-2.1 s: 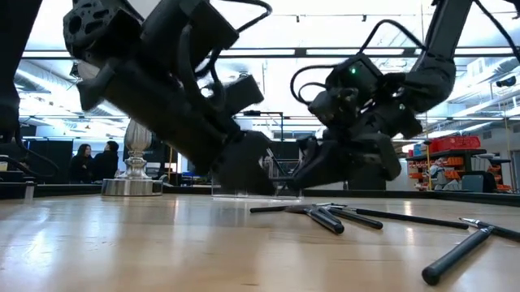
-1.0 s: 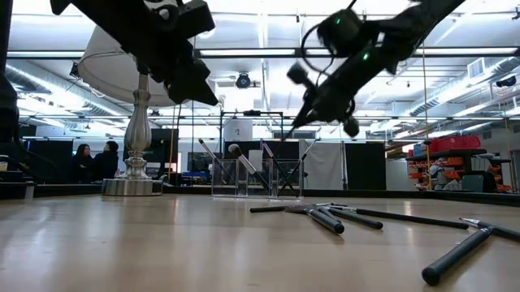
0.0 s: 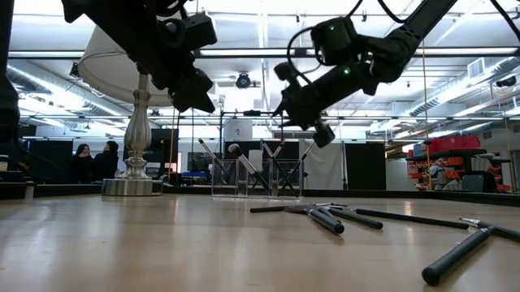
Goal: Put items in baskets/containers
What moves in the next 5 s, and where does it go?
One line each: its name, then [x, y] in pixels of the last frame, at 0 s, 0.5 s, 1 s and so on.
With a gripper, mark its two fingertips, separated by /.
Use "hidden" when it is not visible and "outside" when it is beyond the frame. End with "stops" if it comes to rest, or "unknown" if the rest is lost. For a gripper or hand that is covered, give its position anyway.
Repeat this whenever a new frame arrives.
robot's left gripper: [207, 102]/[213, 109] [219, 118]/[227, 121] [249, 138]/[257, 134] [297, 166]/[307, 164] [289, 172]/[299, 171] [281, 194]/[291, 195] [266, 218]/[276, 221] [267, 212]/[277, 215] [266, 205]/[275, 209] [271, 219]/[272, 219] [271, 219]/[272, 220]
robot's right gripper: [279, 123]/[274, 114] [313, 120]/[312, 114] [340, 121]/[335, 120] [325, 111]/[322, 114] [316, 109]/[310, 112] [319, 114]/[313, 116] [320, 115]/[313, 117] [320, 115]/[314, 117] [320, 116]/[314, 118] [323, 150]/[317, 149] [319, 208]/[310, 204]

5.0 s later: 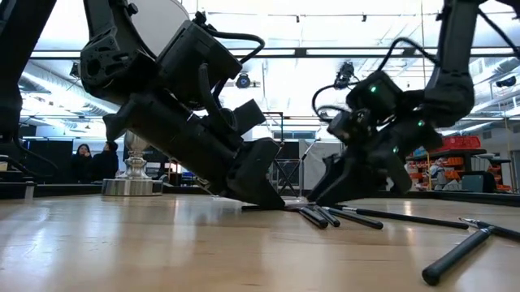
slim black makeup brush: [285, 207] [284, 206] [282, 206] [283, 202] [283, 201] [283, 200] [284, 199] [283, 199] [289, 191] [311, 160] [289, 136]
robot's left gripper: [271, 219]/[272, 220] [275, 210]/[276, 211] [275, 205]/[276, 205] [276, 201]/[277, 201] [276, 200]/[278, 200] [277, 199]/[278, 200] [278, 197]/[279, 197] [278, 197]/[279, 198] [276, 185]/[280, 186] [249, 102]/[258, 103] [225, 95]/[232, 99]
robot's right gripper: [319, 208]/[310, 204] [321, 212]/[314, 210] [320, 210]/[315, 209] [318, 207]/[312, 205] [314, 201]/[309, 200] [313, 200]/[310, 199] [314, 200]/[308, 199] [313, 200]/[312, 200] [312, 195]/[312, 195] [311, 147]/[310, 146] [294, 81]/[294, 80]

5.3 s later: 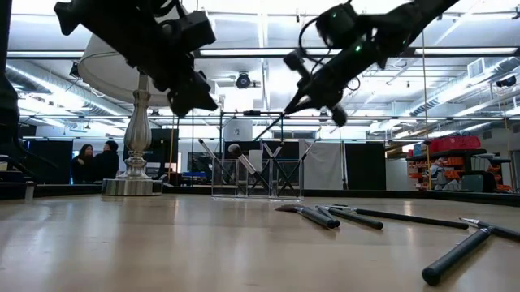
slim black makeup brush: [275, 122] [262, 137] [250, 148] [239, 159] [235, 164] stops
robot's left gripper: [211, 99]/[216, 107] [201, 81]/[207, 87] [197, 86]/[202, 90] [197, 86]/[203, 90] [196, 88]/[201, 92] [201, 101]/[207, 102] [261, 136]/[267, 133] [295, 151]/[301, 145] stops
robot's right gripper: [286, 111]/[285, 110] [269, 131]/[268, 130] [266, 133]/[264, 130] [262, 125]/[258, 116] [275, 113]/[274, 103] [317, 79]/[317, 76] [347, 112]/[345, 111] [449, 91]/[431, 94] outside/[465, 167] [508, 239]/[453, 229] [502, 254]/[499, 254]

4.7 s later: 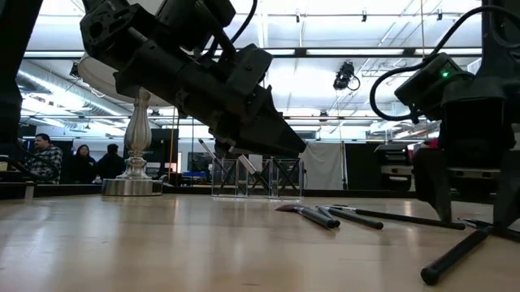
fine-tipped black makeup brush: [497, 230] [486, 234] [410, 206] [346, 183] [334, 174] [324, 168] [317, 162] [288, 125] [266, 92] [262, 66] [284, 92]
black makeup brush with silver ferrule: [461, 251] [455, 256] [369, 247] [310, 241] [356, 251] [422, 277] hidden hidden hidden hidden hidden
angled blush brush: [307, 215] [307, 215] [307, 215] [310, 215] [323, 214] stops
black-handled makeup brush: [327, 215] [327, 215] [325, 215] [327, 215] [345, 215] stops
black-handled makeup brush: [351, 216] [349, 216] [340, 215] [337, 215] [360, 216] stops
long thin black makeup brush: [398, 217] [398, 217] [380, 216] [365, 215] stops
robot's left gripper: [295, 154]/[303, 148] [296, 153]/[303, 147] [326, 114]/[333, 99] [325, 135]/[335, 123] [315, 178]/[326, 171] [327, 167]/[337, 158] [329, 164]/[334, 161] [313, 163]/[314, 162] [238, 47]/[238, 47] [270, 61]/[271, 60] [292, 85]/[293, 84]
robot's right gripper: [513, 251]/[464, 243] [500, 250]/[496, 250] [430, 187]/[430, 187] [363, 176]/[363, 176] [352, 167]/[352, 167] [345, 159]/[345, 159] [341, 155]/[340, 154] [329, 140]/[323, 129] [339, 46]/[338, 45] [330, 43]/[327, 47] [305, 47]/[298, 56]

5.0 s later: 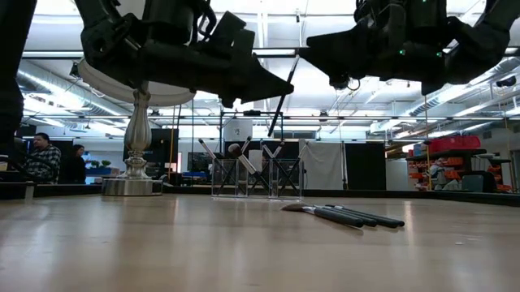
fine-tipped black makeup brush: [284, 92] [283, 67] [291, 69] [298, 72] [301, 75] [267, 69] [271, 114] [244, 104] [241, 114] [236, 142] [233, 158]
robot's left gripper: [292, 85]/[293, 84] [289, 64]/[290, 63] [312, 57]/[313, 57] [312, 65]/[313, 64] [309, 67]/[310, 67] [272, 65]/[273, 65] [277, 107]/[278, 107] [248, 96]/[249, 96] [245, 115]/[246, 114] [240, 131]/[241, 131] [240, 140]/[243, 140]
robot's right gripper: [305, 47]/[298, 56] [311, 39]/[303, 50] [314, 20]/[303, 35] [309, 24]/[306, 29] [308, 28]/[303, 35] [341, 25]/[339, 32] [356, 12]/[350, 21] stops

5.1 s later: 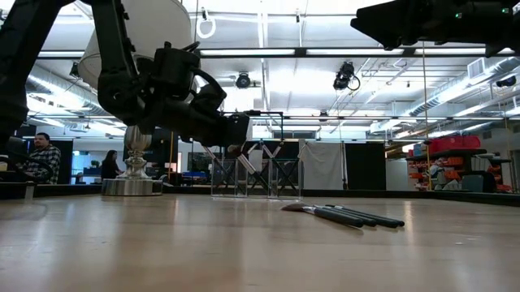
black makeup brush with silver ferrule: hidden hidden hidden hidden hidden hidden hidden hidden hidden [413, 241] [371, 225]
robot's left gripper: [240, 140]/[244, 140] [247, 116]/[253, 116] [253, 53]/[258, 48] [254, 57]/[259, 53] [254, 58]/[259, 53] [257, 49]/[261, 42] [271, 5]/outside outside outside [375, 78]/[390, 59] [364, 152]/[383, 142]
robot's right gripper: [356, 14]/[350, 22] [356, 18]/[350, 25] [439, 51]/[400, 65] [444, 66]/[394, 69] [472, 49]/[412, 69] outside/[514, 89] outside outside outside [459, 244]/[456, 243] [414, 224]/[412, 223]

